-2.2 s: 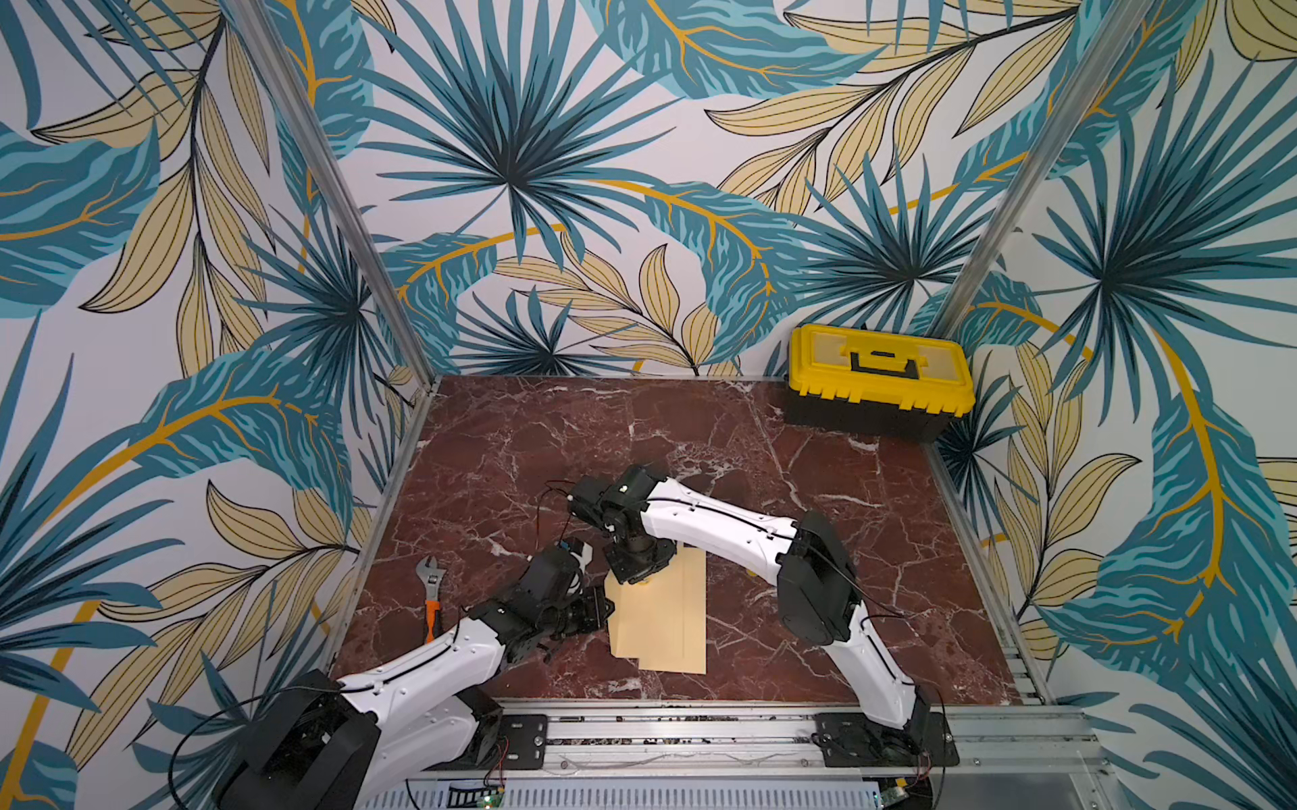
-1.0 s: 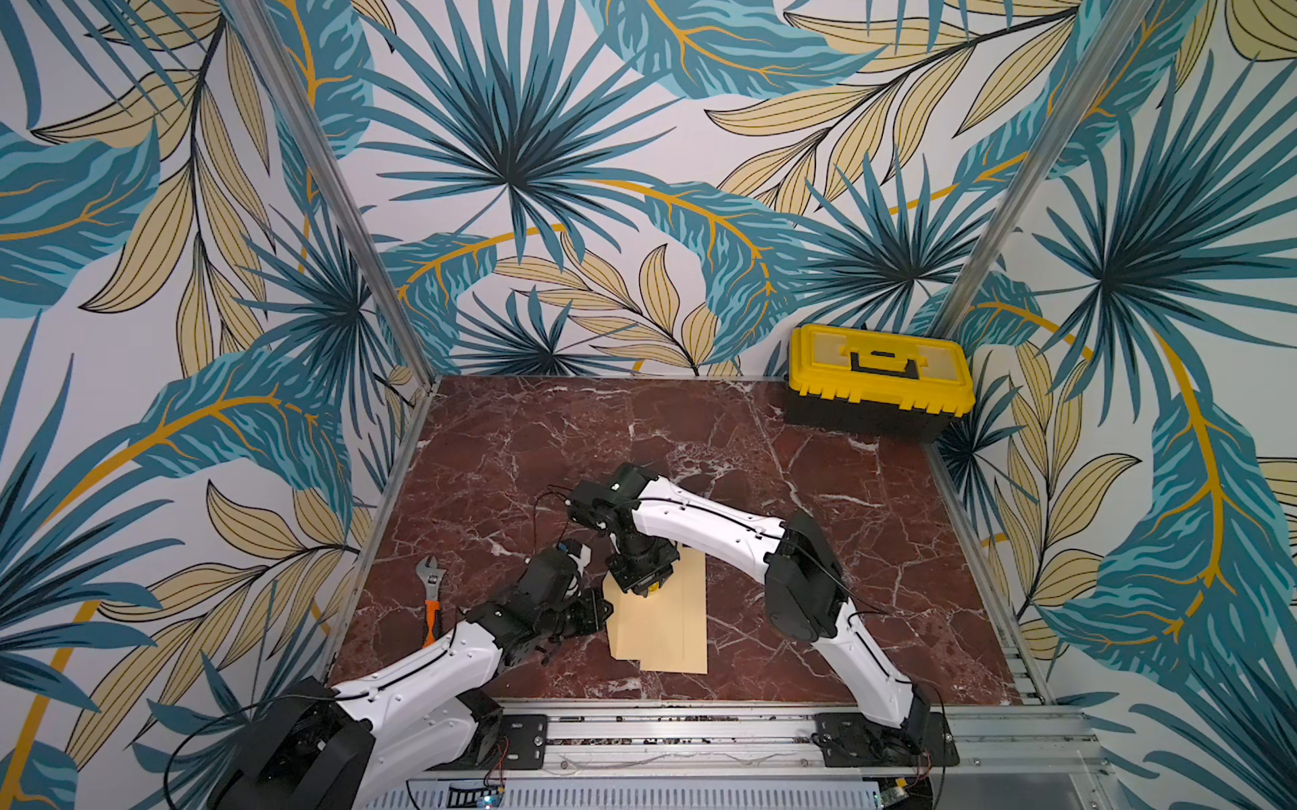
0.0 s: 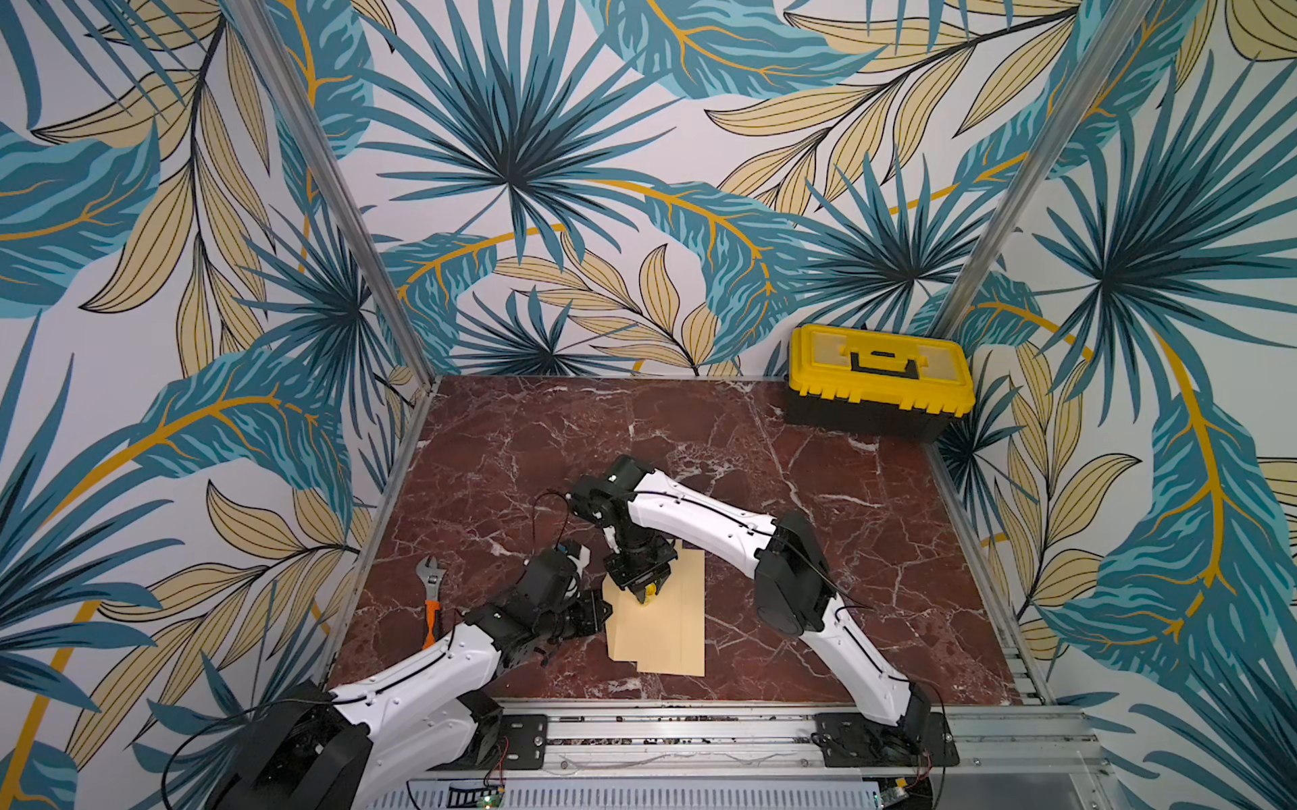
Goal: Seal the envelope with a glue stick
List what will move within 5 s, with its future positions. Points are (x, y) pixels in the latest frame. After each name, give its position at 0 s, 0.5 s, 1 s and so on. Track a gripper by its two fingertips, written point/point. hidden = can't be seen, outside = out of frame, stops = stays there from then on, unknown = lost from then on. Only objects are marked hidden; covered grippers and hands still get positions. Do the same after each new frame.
yellow and white glue stick: (648, 583) (650, 582) (651, 582) (651, 583) (648, 585) (645, 582) (641, 571) (647, 543) (673, 522) (694, 530) (700, 529)
manila envelope one: (642, 599) (643, 599) (644, 599) (644, 599) (644, 599) (643, 599) (637, 602) (624, 598) (608, 587) stops
robot's left gripper: (610, 610)/(610, 610) (612, 611)/(612, 610) (612, 611)/(613, 611) (612, 611)/(613, 611) (612, 611)/(613, 611) (611, 612)/(612, 612) (607, 612)/(608, 612) (586, 614)/(587, 613) (572, 594)/(573, 594) (549, 564)/(576, 563) (563, 586)/(565, 585)
robot's right gripper: (641, 600)/(653, 593) (640, 592)/(652, 585) (641, 581)/(653, 576) (644, 597)/(656, 591) (641, 600)/(653, 595) (638, 595)/(650, 589) (635, 584)/(646, 579) (630, 539)/(642, 536) (666, 529)/(679, 526) (685, 530)/(697, 528) (688, 529)/(701, 527)

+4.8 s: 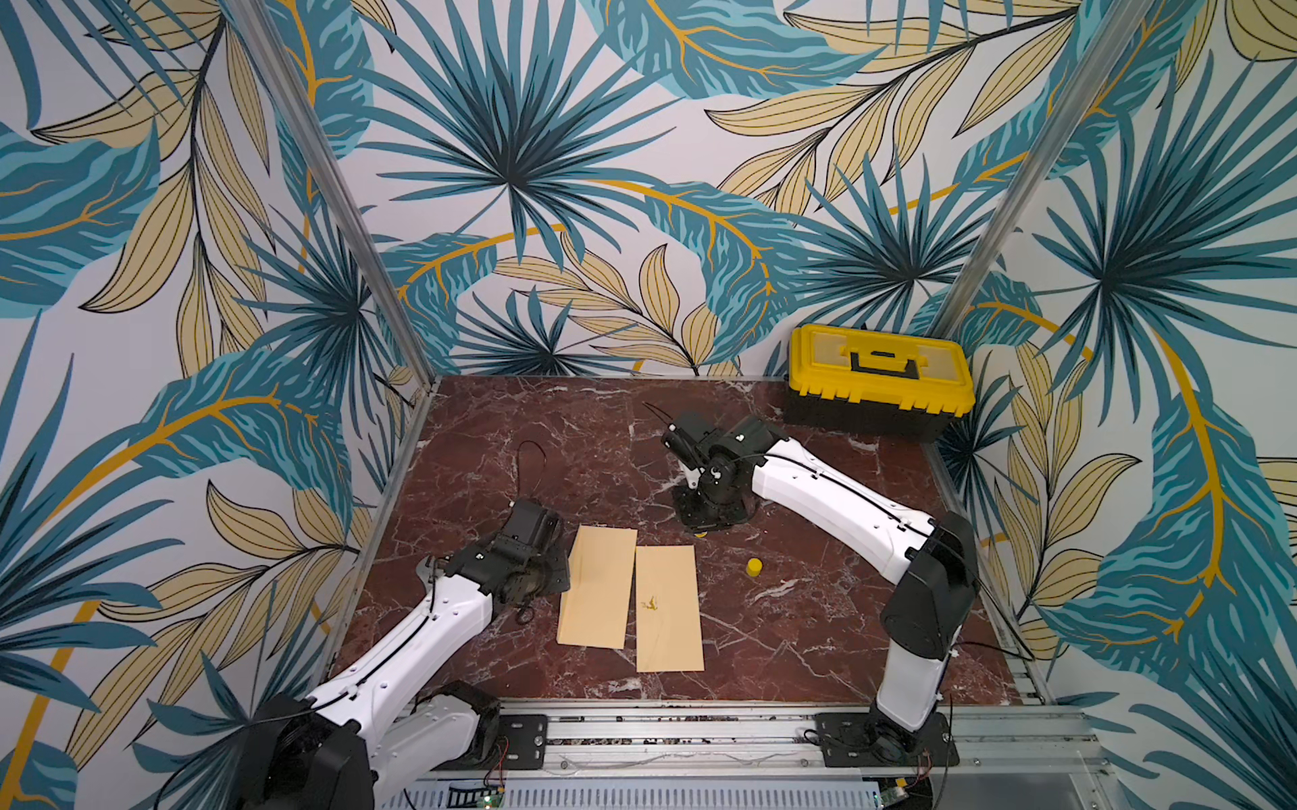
robot's left gripper: (551, 574)/(557, 573) (575, 583)/(577, 582) (590, 583)/(591, 583) (601, 588)/(601, 588) (600, 577)/(601, 577) (613, 586)/(613, 585) stops

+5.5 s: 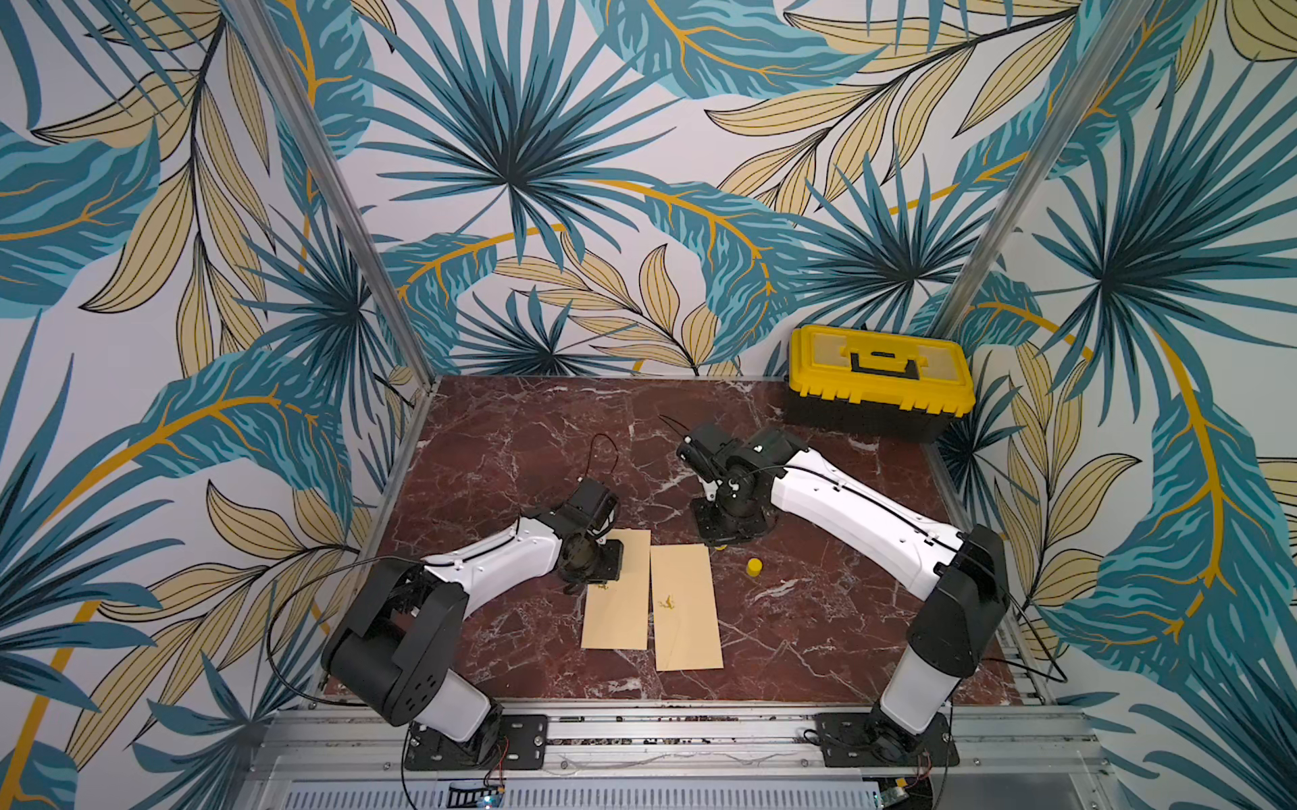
yellow and white glue stick: (719, 541) (719, 541) (722, 540) (726, 539) (727, 539) (727, 539) (727, 539) (727, 539) (730, 537) (739, 523) (722, 450)
robot's left gripper: (609, 573)/(610, 573) (609, 577)/(609, 577) (611, 564)/(612, 564) (612, 567)/(613, 567) (613, 577)/(614, 577) (607, 586)/(608, 586) (601, 605)/(602, 605) (600, 590)/(601, 590) (605, 584)/(606, 584) (614, 559)/(618, 560) (650, 484)/(658, 484)
robot's right gripper: (707, 542)/(720, 540) (707, 541)/(720, 540) (710, 543)/(724, 541) (713, 541)/(726, 539) (714, 540)/(727, 538) (714, 540)/(728, 538) (714, 540)/(728, 539) (714, 541)/(728, 539) (715, 541)/(728, 539) (723, 530)/(737, 529) (724, 475)/(736, 475)

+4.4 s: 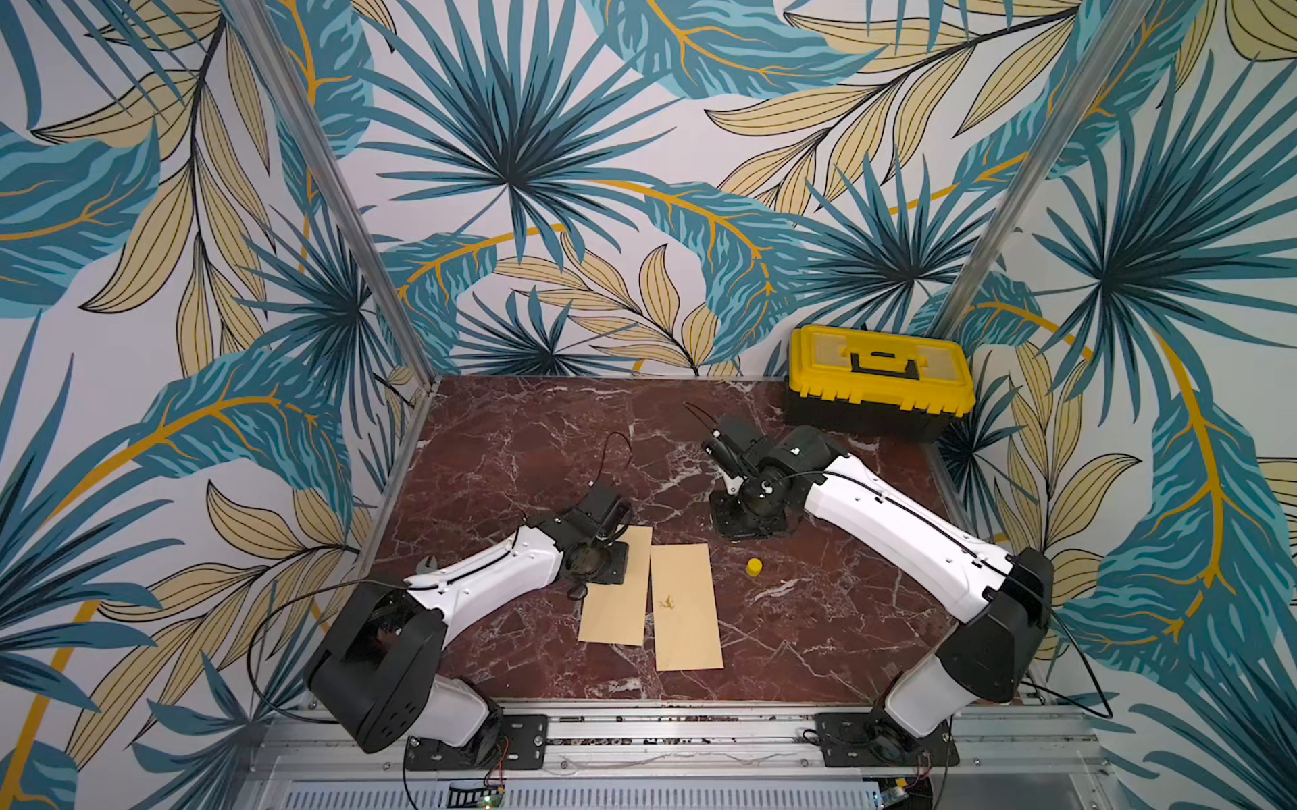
yellow and white glue stick: (742, 533) (725, 460) (707, 386) (686, 391) (665, 408) (656, 414) (655, 413) (655, 412) (651, 411) (642, 407) (625, 398)
robot's left gripper: (608, 568)/(612, 569) (648, 494)/(656, 494) (667, 430)/(675, 434) (664, 398)/(667, 411) (664, 393)/(666, 408) (663, 394)/(666, 407) (664, 395)/(666, 405) (662, 396)/(664, 407) (659, 393)/(661, 403) (650, 388)/(653, 397) (626, 381)/(632, 385)
robot's right gripper: (721, 533)/(735, 531) (725, 485)/(738, 485) (702, 401)/(710, 398) (674, 408)/(679, 396) (658, 434)/(661, 418) (653, 437)/(655, 422) (652, 433)/(655, 419) (665, 448)/(670, 425) (666, 450)/(668, 436) (660, 443)/(664, 429) (642, 429)/(653, 413)

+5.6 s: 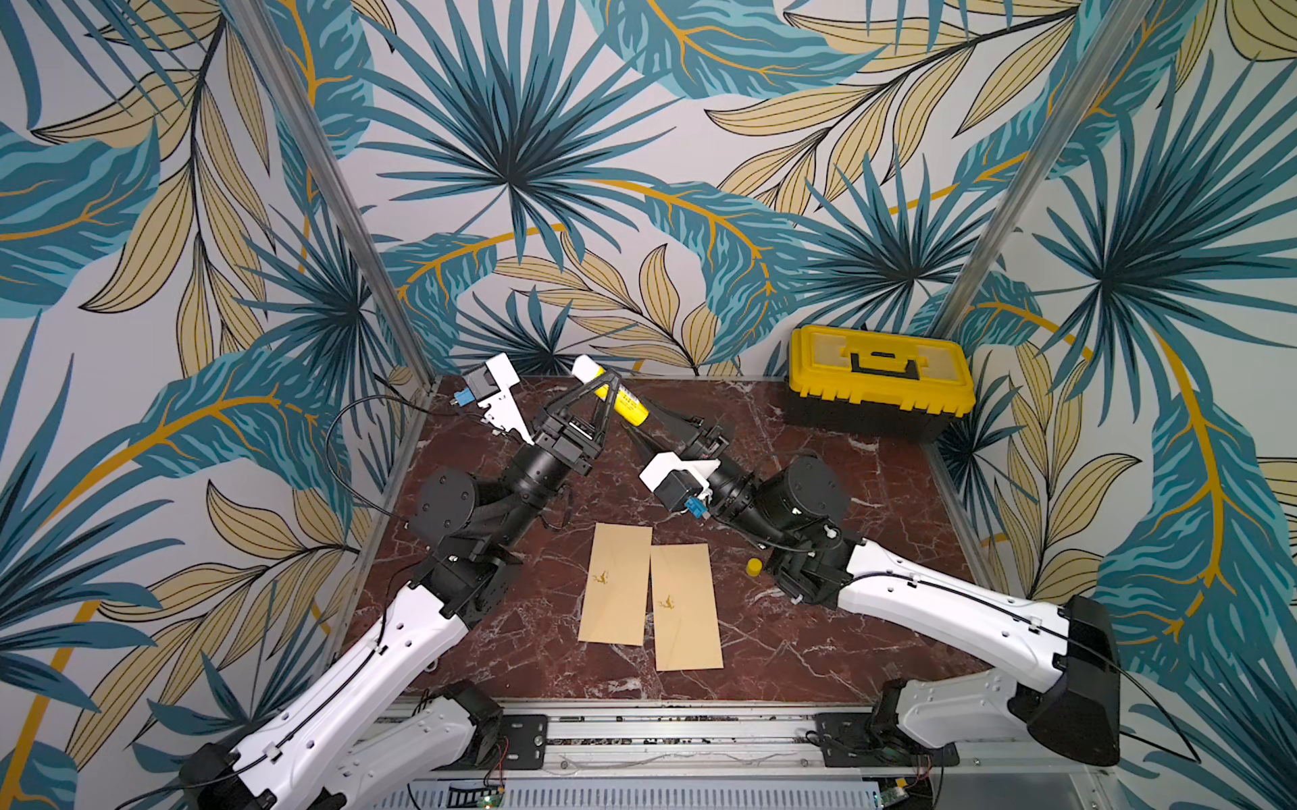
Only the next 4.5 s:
yellow and white glue stick: (610, 391) (627, 405) (638, 415) (638, 417) (639, 419) (638, 417) (616, 407) (598, 403) (605, 415) (602, 428)
robot's left gripper: (611, 373)/(616, 375) (644, 387)/(647, 396) (650, 396)/(649, 411) (647, 396)/(645, 412) (648, 399)/(646, 415) (650, 396)/(648, 411) (614, 382)/(617, 391) (594, 380)/(596, 384) (619, 389)/(621, 398) (610, 404)/(607, 424)
robot's right gripper: (624, 420)/(641, 399) (672, 445)/(691, 414) (661, 448)/(657, 433) (659, 453)/(653, 445) (663, 459)/(659, 449) (665, 456)/(664, 445) (631, 438)/(642, 418) (608, 440)/(624, 415) (659, 476)/(675, 431) (636, 466)/(629, 444)

